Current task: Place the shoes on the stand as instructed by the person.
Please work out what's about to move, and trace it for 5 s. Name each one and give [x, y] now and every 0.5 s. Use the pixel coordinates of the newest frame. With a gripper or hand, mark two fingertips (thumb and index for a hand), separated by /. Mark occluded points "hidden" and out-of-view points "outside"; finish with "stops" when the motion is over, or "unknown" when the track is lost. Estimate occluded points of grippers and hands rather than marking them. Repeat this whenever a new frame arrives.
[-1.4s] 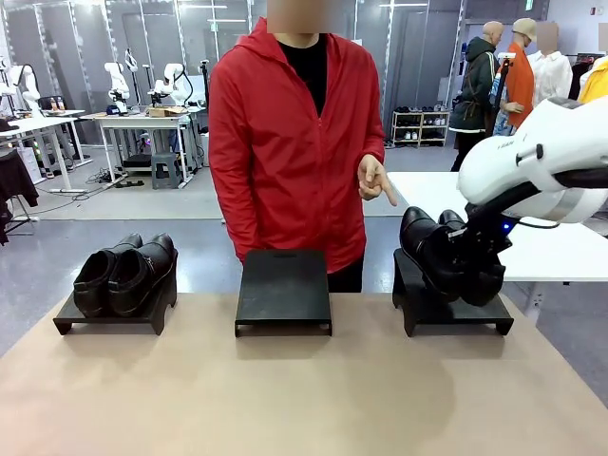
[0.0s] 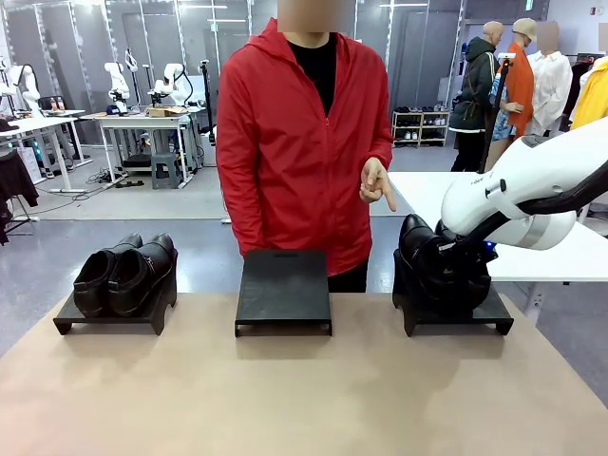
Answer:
hand on the right: [371, 185]/[394, 211] [371, 186]/[395, 211] [371, 187]/[396, 211] [373, 188]/[397, 212] [380, 222]/[392, 238] [389, 272]/[384, 276] outside outside [329, 282]/[333, 285] stops
robot's right gripper: [452, 275]/[448, 275] [453, 278]/[450, 277] [463, 276]/[442, 274] [468, 271]/[439, 269] [475, 265]/[438, 263] [473, 269]/[436, 266] [473, 269]/[436, 266] [497, 257]/[459, 249] [581, 278]/[557, 249] outside outside

